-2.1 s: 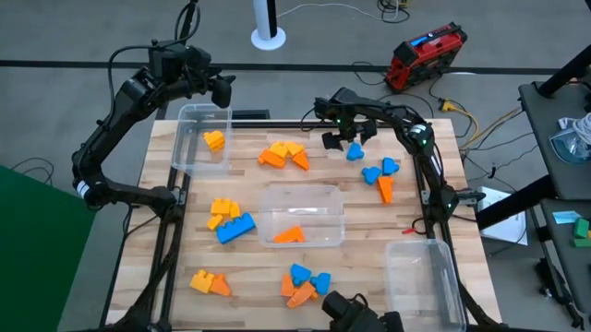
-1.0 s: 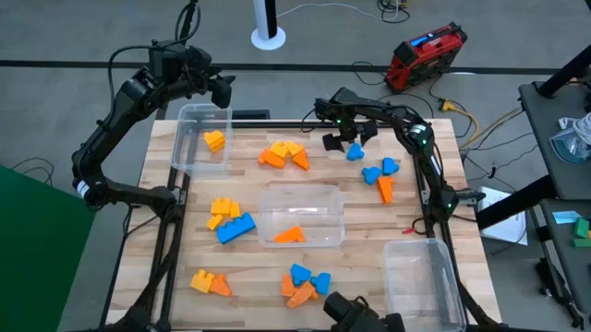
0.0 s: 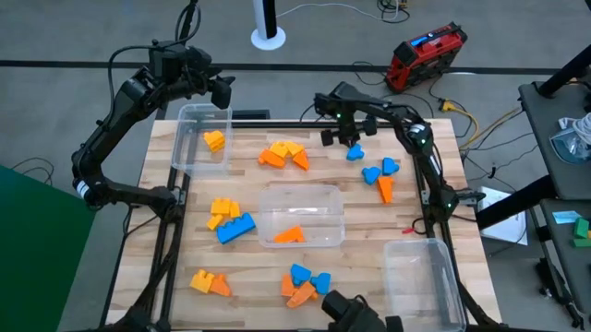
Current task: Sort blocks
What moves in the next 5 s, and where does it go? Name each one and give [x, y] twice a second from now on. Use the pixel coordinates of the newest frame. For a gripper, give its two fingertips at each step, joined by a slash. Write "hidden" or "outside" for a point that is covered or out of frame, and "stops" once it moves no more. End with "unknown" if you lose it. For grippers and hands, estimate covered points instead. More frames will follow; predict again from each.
left gripper: [235, 78]/[222, 69] [235, 78]/[222, 69] [235, 78]/[222, 70] [271, 91]/[265, 85] [308, 107]/[306, 103] [309, 95]/[307, 92] [283, 68]/[281, 65] [271, 67]/[269, 63] [264, 67]/[262, 64] [259, 64]/[257, 61] [258, 63]/[256, 59]
right gripper: [347, 147]/[354, 146] [349, 151]/[356, 149] [349, 148]/[355, 147] [362, 130]/[368, 130] [372, 122]/[377, 122] [365, 128]/[371, 127] [352, 139]/[359, 139] [348, 151]/[355, 152] [347, 154]/[355, 155] [347, 154]/[355, 155] [343, 158]/[350, 159]

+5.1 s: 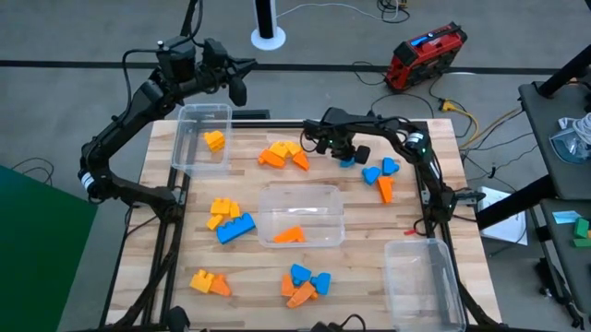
right gripper: [342, 160]/[349, 160] [335, 145]/[344, 145] [324, 137]/[335, 135] [324, 137]/[339, 132] [329, 140]/[344, 136] [333, 145]/[349, 141] [336, 153]/[356, 148] [333, 158]/[352, 154] stops

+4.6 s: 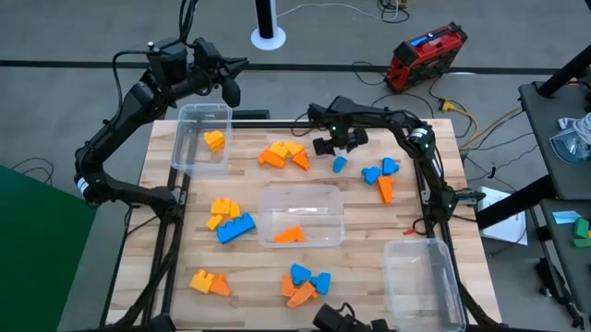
small blue block: [339, 164] [339, 164] [339, 164] [338, 164] [337, 165] [337, 165] [339, 162] [342, 157] [372, 195] [414, 248] [415, 269]
left gripper: [248, 63]/[247, 58] [248, 63]/[247, 58] [248, 63]/[247, 59] [248, 64]/[246, 59] [248, 64]/[246, 60] [248, 64]/[246, 60] [248, 64]/[246, 60] [248, 64]/[246, 60] [247, 64]/[246, 60] [245, 65]/[244, 61] [242, 81]/[241, 78]
right gripper: [333, 155]/[349, 152] [332, 157]/[349, 154] [330, 160]/[349, 156] [329, 163]/[348, 160] [328, 168]/[346, 166] [331, 167]/[345, 166] [334, 164]/[345, 163] [337, 159]/[348, 157] [368, 195]/[378, 194] [409, 246]/[419, 247] [408, 251]/[420, 252]

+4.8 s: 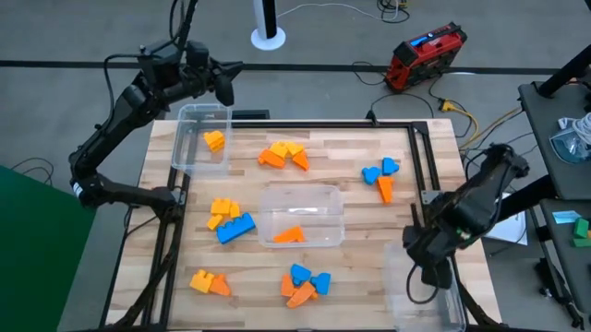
small blue block: [420, 265] [406, 275] [395, 283] stops
small yellow block: [215, 221] [215, 221] [215, 221] [215, 221] [215, 221] [215, 221] [215, 221] [216, 221] [216, 219] [217, 215] [216, 193]
left gripper: [243, 65]/[242, 62] [240, 105]/[238, 101] [235, 151]/[234, 148] [218, 203]/[220, 195] [213, 219]/[223, 207] [211, 225]/[225, 212] [209, 226]/[226, 216] [210, 226]/[224, 218] [212, 224]/[222, 216] [212, 219]/[223, 211] [214, 195]/[218, 188]
right gripper: [415, 264]/[427, 264] [397, 231]/[410, 235] [371, 190]/[383, 197] [363, 165]/[375, 171] stops

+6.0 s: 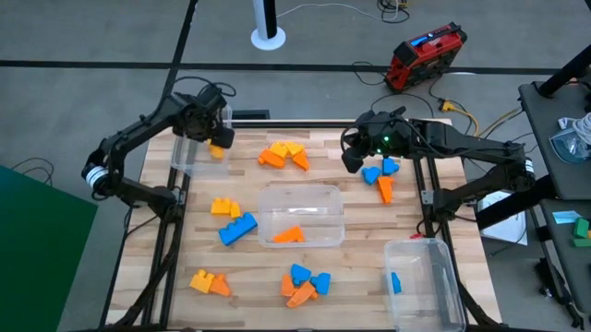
left gripper: [217, 147]/[209, 141] [222, 149]/[211, 141] [218, 194]/[223, 181] [204, 247]/[217, 237] [206, 273]/[223, 267] [209, 287]/[226, 279] [210, 291]/[227, 281] [211, 291]/[226, 281] [213, 291]/[224, 281] [215, 290]/[223, 281] [211, 291]/[219, 282]

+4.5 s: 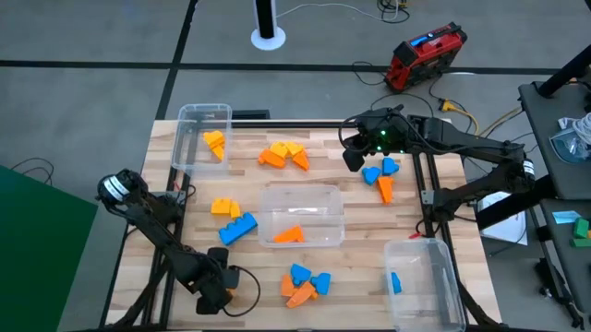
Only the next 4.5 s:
orange wedge block: [221, 286] hidden [270, 223] [290, 190] [294, 197] [287, 212] stops
left gripper: [215, 290]/[223, 281] [211, 291]/[219, 282] [265, 228]/[269, 218] [286, 195]/[289, 184] [291, 200]/[295, 187] [282, 213]/[290, 192] [245, 237]/[255, 220] [233, 235]/[242, 218] stops
right gripper: [359, 160]/[371, 166] [359, 160]/[371, 166] [359, 160]/[371, 166] [362, 161]/[374, 166] [376, 163]/[388, 168] [382, 163]/[394, 168] [374, 170]/[387, 173] [371, 169]/[384, 173] [364, 167]/[378, 173] [362, 168]/[375, 175]

